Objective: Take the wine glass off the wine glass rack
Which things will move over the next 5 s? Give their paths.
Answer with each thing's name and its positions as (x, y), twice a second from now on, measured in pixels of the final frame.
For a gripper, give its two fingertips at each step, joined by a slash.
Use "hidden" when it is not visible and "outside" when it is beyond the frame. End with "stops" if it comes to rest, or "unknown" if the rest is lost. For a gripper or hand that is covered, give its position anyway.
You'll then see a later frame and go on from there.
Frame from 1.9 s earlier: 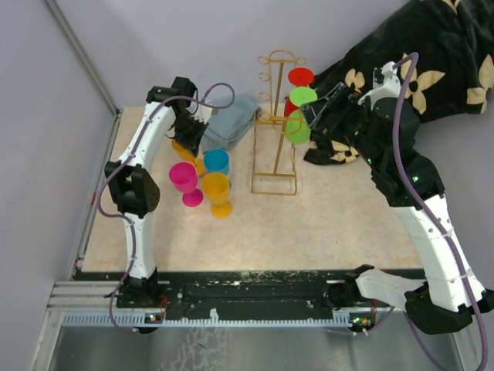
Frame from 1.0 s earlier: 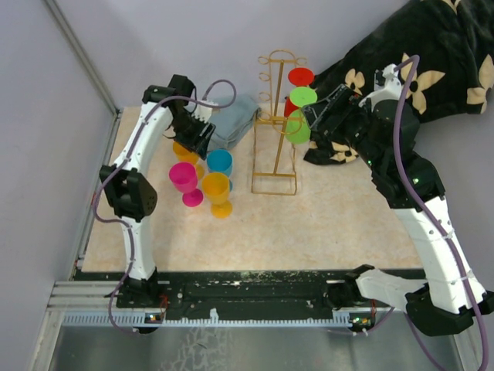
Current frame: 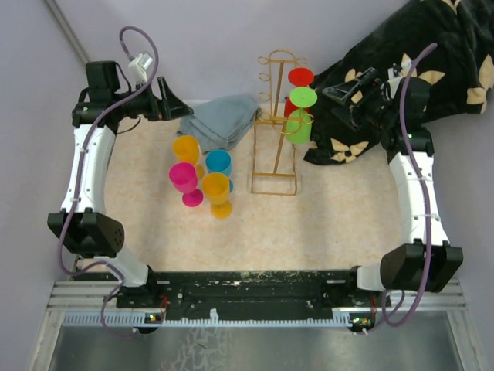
green plastic wine glass: (299, 117) (299, 117) (299, 117) (299, 116) (297, 114) (299, 114) (305, 119) (305, 117) (306, 114) (307, 112) (309, 109)
robot's left gripper: (179, 111)/(193, 111) (193, 118)/(200, 114) (193, 118)/(200, 114) (193, 118)/(200, 115) (193, 119)/(200, 115) (194, 119)/(200, 116) (195, 120)/(201, 117) stops
robot's right gripper: (325, 91)/(334, 109) (319, 98)/(323, 112) (313, 98)/(315, 109) (310, 100)/(311, 105) (311, 100)/(311, 100) (311, 99)/(312, 100) (311, 96)/(312, 102) (312, 96)/(313, 101) (314, 99)/(314, 100) (315, 98)/(315, 99) (318, 92)/(318, 93)

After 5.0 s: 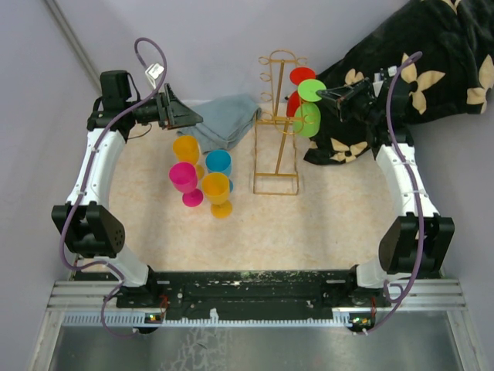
green plastic wine glass: (309, 109) (316, 111) (345, 102) (325, 26) (252, 44) (223, 69) (211, 79) (203, 82) (190, 79) (154, 74) (132, 113)
robot's left gripper: (196, 123)/(203, 119) (196, 123)/(203, 119) (194, 120)/(201, 117) (187, 108)/(191, 102) (186, 83)/(181, 79) (189, 85)/(184, 79) (189, 82)/(184, 78) (186, 82)/(181, 81) (178, 88)/(178, 88) (142, 69)/(142, 69) (131, 118)/(131, 118)
robot's right gripper: (319, 93)/(319, 93) (325, 94)/(325, 95) (354, 86)/(354, 86) outside (267, 45)/(266, 45) (244, 63)/(244, 63) (231, 72)/(230, 72) (232, 77)/(231, 77) (236, 75)/(236, 75) (242, 86)/(235, 91) (263, 81)/(278, 83)

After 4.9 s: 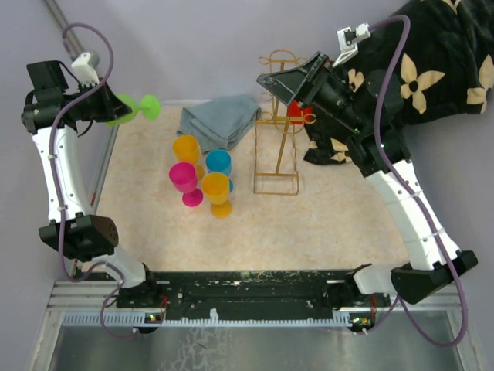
green plastic wine glass: (131, 109) (139, 140) (148, 160) stops
robot's left gripper: (131, 109)/(131, 109) (150, 148)/(150, 148) (158, 158)/(158, 158) (157, 158)/(164, 159) (150, 144)/(170, 148) (150, 100)/(174, 106) (173, 96)/(193, 103) (176, 100)/(196, 107) stops
robot's right gripper: (259, 77)/(271, 78) (286, 99)/(311, 105) (302, 99)/(329, 106) (304, 101)/(331, 108) (330, 70)/(354, 82) (312, 71)/(324, 86) (311, 77)/(316, 90) (313, 73)/(314, 81) (312, 77)/(313, 84) (312, 80)/(312, 83) (313, 79)/(313, 80)

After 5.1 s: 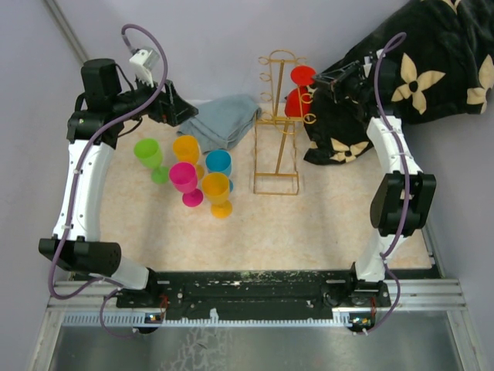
red plastic wine glass: (299, 93) (302, 87) (321, 64) (340, 41) (358, 18) (308, 39) (255, 61) (223, 76) (211, 81) (199, 87) (176, 95)
robot's left gripper: (179, 102)/(198, 110) (180, 103)/(199, 111) (180, 104)/(199, 112) (180, 104)/(199, 113) (162, 107)/(183, 108) (156, 77)/(166, 72) (200, 94)/(201, 92) (203, 93)/(203, 93) (203, 90)/(202, 91) (192, 94)/(191, 96) (172, 88)/(172, 88)
robot's right gripper: (313, 78)/(313, 79) (316, 71)/(316, 71) (320, 76)/(320, 77) (334, 80)/(334, 80) (377, 12)/(377, 13) (276, 39)/(276, 39) (257, 66)/(257, 66) (252, 74)/(251, 74) (250, 78)/(249, 78) (249, 79)/(249, 79) (242, 84)/(239, 86)

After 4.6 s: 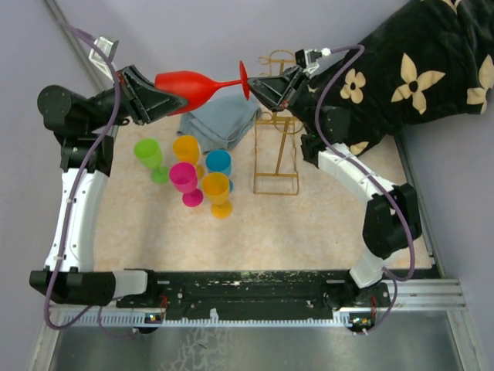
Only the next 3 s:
red plastic wine glass: (196, 89) (169, 97) (143, 104) (127, 132) (134, 163) (140, 193) (143, 193)
robot's left gripper: (187, 98)/(187, 99) (168, 69)/(168, 69) (148, 103)/(148, 103) (126, 157)/(126, 157) (143, 194)/(143, 194) (151, 196)/(151, 196) (151, 193)/(156, 195)
robot's right gripper: (246, 80)/(245, 80) (252, 82)/(247, 84) (321, 76)/(339, 81) (336, 102)/(365, 111) (341, 106)/(371, 116) (345, 110)/(375, 121) (344, 114)/(374, 125)

